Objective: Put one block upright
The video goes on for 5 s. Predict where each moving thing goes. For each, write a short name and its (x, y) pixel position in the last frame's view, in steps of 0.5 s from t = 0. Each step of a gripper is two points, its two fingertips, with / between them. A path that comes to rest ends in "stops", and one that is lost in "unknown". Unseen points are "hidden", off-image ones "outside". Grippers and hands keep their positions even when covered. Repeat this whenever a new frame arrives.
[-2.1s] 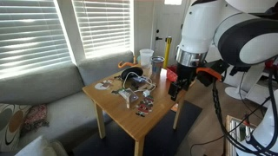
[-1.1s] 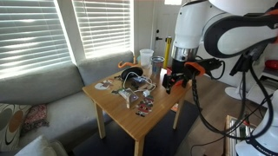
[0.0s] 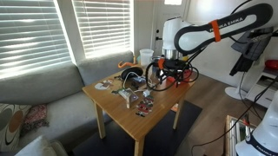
gripper: (177, 87)/(162, 84) (173, 85)/(160, 81) (172, 87)/(159, 83) (167, 86)/(155, 82) (163, 85)/(152, 81) (163, 85)/(151, 81) (166, 83)/(154, 79) (167, 84)/(156, 81) (164, 85)/(153, 81) (162, 86)/(151, 82) (159, 87)/(153, 85)

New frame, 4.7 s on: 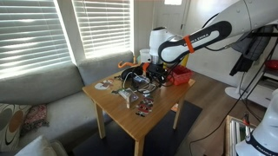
wooden block: (151, 87) (152, 87) (162, 84) (172, 83) (172, 83) (169, 84) (163, 85) (160, 85) (156, 86) hidden hidden
gripper: (160, 87)/(152, 83) (158, 86)/(154, 85) (167, 82)/(163, 81) (179, 81)/(176, 81) (178, 81)/(174, 81) (176, 82)/(172, 81) (168, 81)/(164, 80) (164, 77)/(158, 77) (163, 76)/(158, 76) (157, 73)/(151, 74) (151, 69)/(145, 71)

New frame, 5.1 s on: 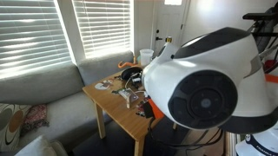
wooden block: hidden hidden (133, 88) (134, 91) (140, 94) (141, 94) (141, 94) (141, 94) (141, 96) stops
gripper: (149, 71)/(143, 73) (148, 71)/(143, 73) (141, 78)/(136, 80) (136, 83)/(131, 87) (143, 88)/(138, 92) (143, 88)/(139, 91) (143, 88)/(139, 91) (143, 88)/(139, 92) (143, 91)/(138, 94) (144, 89)/(140, 91) (143, 90)/(139, 92)

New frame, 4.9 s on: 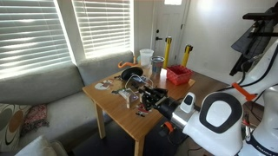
wooden block: (142, 97) (140, 101) (138, 104) (137, 105) stops
gripper: (143, 88)/(139, 91) (141, 93)/(137, 96) (139, 97)/(136, 100) (138, 98)/(135, 101) (137, 99)/(134, 102) (137, 99)/(134, 102) (137, 99)/(134, 102) (138, 98)/(133, 103) (142, 97)/(132, 107) (143, 100)/(133, 111) (148, 99)/(138, 108)

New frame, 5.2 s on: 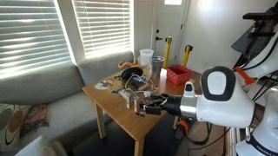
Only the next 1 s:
gripper: (151, 98)/(141, 106) (161, 91)/(152, 90) (169, 92)/(158, 86)

